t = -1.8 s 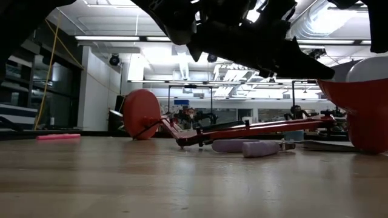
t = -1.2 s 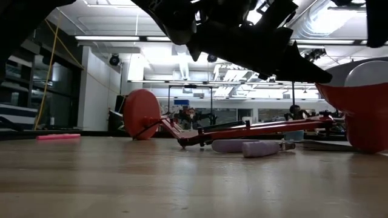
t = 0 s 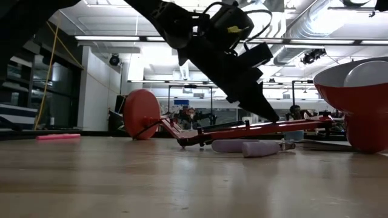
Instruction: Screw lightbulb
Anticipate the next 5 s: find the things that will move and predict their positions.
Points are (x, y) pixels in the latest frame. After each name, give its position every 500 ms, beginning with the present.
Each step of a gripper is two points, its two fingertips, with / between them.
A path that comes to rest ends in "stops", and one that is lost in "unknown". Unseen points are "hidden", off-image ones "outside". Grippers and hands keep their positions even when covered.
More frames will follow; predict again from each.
red desk lamp: (275, 121) (274, 121) (267, 118) (254, 115) (231, 112) (217, 111) (219, 111) (226, 110) (233, 109) (239, 109) (239, 109)
white lightbulb: (371, 86) (370, 84) (359, 80) (317, 75) (246, 68) (215, 66) (221, 65) (245, 61) (269, 57) (291, 53) (304, 49)
robot's left gripper: (276, 118)/(276, 118) (272, 125)/(272, 125) (261, 126)/(261, 126) (228, 142)/(228, 142) (186, 138)/(186, 138) (190, 83)/(190, 83) (169, 106)/(169, 106) (179, 133)/(179, 133) (169, 141)/(169, 141) stops
robot's right gripper: (386, 7)/(386, 7) (386, 8)/(386, 8) (386, 10)/(386, 10) (386, 11)/(386, 11) (386, 7)/(386, 7) outside (259, 1)/(259, 1) (266, 23)/(266, 23) (275, 48)/(275, 48) (295, 81)/(295, 81) (289, 56)/(289, 56)

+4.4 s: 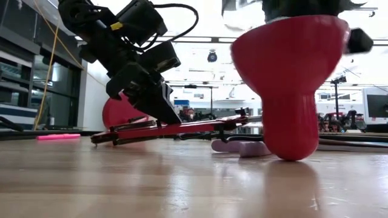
white lightbulb: (288, 53) (302, 50) (305, 49) (305, 48) (305, 48) (306, 49) (307, 50) (307, 50) (303, 52) hidden hidden
robot's left gripper: (171, 140)/(171, 140) (171, 140)/(171, 140) (171, 138)/(171, 138) (172, 137)/(172, 137) (174, 135)/(174, 135) (179, 132)/(179, 132) stops
robot's right gripper: (290, 73)/(290, 73) (287, 65)/(287, 65) outside outside (303, 1)/(303, 1) (306, 3)/(306, 3) (299, 6)/(299, 6) (315, 7)/(315, 7) (306, 17)/(306, 17) (300, 25)/(300, 25) (295, 29)/(295, 29)

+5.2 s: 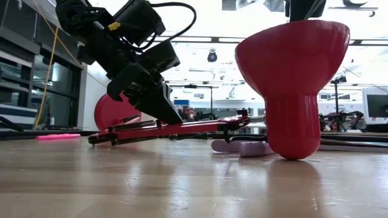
robot's left gripper: (181, 130)/(181, 130) (182, 127)/(182, 127) (187, 84)/(187, 84) outside outside (281, 20)/(281, 20) (298, 7)/(298, 7) (266, 2)/(266, 2) (252, 40)/(252, 40) (252, 46)/(252, 46) (255, 48)/(255, 48)
robot's right gripper: (292, 26)/(292, 26) (293, 16)/(293, 16) outside (321, 18)/(321, 18) (293, 26)/(293, 26) (272, 35)/(272, 35) (285, 36)/(285, 36) (324, 17)/(324, 17) (315, 17)/(315, 17) (304, 24)/(304, 24) (288, 27)/(288, 27)

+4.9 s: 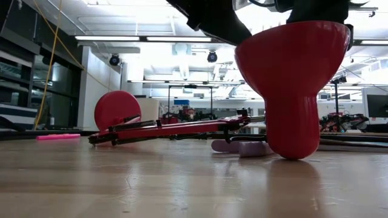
robot's left gripper: (256, 45)/(256, 45) (255, 48)/(255, 48) (252, 52)/(252, 52) outside outside (295, 14)/(295, 14) (305, 3)/(305, 3) (309, 2)/(309, 2) (305, 38)/(305, 38) (293, 51)/(293, 51) (281, 55)/(281, 55)
robot's right gripper: (289, 27)/(289, 27) (292, 25)/(292, 25) (292, 13)/(292, 13) (282, 32)/(282, 32) (282, 36)/(282, 36) (280, 42)/(280, 42) (274, 42)/(274, 42) (276, 43)/(276, 43) (276, 43)/(276, 43) (288, 43)/(288, 43) (296, 39)/(296, 39)

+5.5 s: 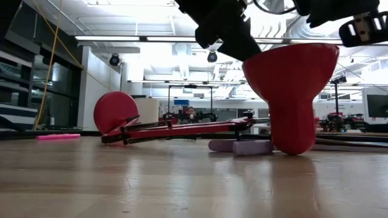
red desk lamp: (233, 114) (233, 114) (233, 114) (233, 114) (233, 114) (231, 115) (225, 116) (219, 117) stops
purple-handled tool: (247, 147) (247, 147) (247, 147) (247, 147) (247, 147) (249, 147) (253, 147) (257, 147) stops
robot's left gripper: (266, 68)/(266, 68) (266, 46)/(266, 46) (312, 14)/(312, 14) (306, 42)/(306, 42) (304, 60)/(304, 60) (295, 70)/(295, 70) (273, 76)/(273, 76) (250, 69)/(250, 69) (276, 35)/(276, 35) (294, 46)/(294, 46) (290, 66)/(290, 66)
robot's right gripper: (312, 21)/(312, 21) (298, 35)/(298, 35) (292, 47)/(292, 47) (292, 50)/(292, 50) (291, 60)/(291, 60) (297, 62)/(297, 62) (317, 50)/(317, 50) (324, 37)/(324, 37) (301, 49)/(301, 49) (284, 55)/(284, 55) (282, 64)/(282, 64)

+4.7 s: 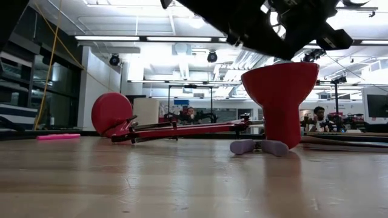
white lightbulb: (283, 79) (284, 80) (281, 81) (285, 87) (285, 87) (285, 87) (285, 87) (285, 87) (285, 87) (280, 87) (274, 87)
robot's left gripper: (291, 55)/(291, 55) (287, 70)/(287, 70) (275, 74)/(275, 74) (250, 63)/(250, 63) (236, 51)/(236, 51) (234, 45)/(234, 45) (219, 59)/(219, 59) (213, 74)/(213, 74) (188, 115)/(188, 115) (197, 122)/(197, 122) (197, 135)/(197, 135)
robot's right gripper: (283, 57)/(283, 57) (280, 66)/(280, 66) (286, 64)/(286, 64) (285, 53)/(285, 53) (296, 46)/(296, 46) (296, 59)/(296, 59) (284, 66)/(284, 66) (292, 63)/(292, 63) (305, 64)/(305, 64) (305, 78)/(305, 78) (288, 80)/(288, 80)

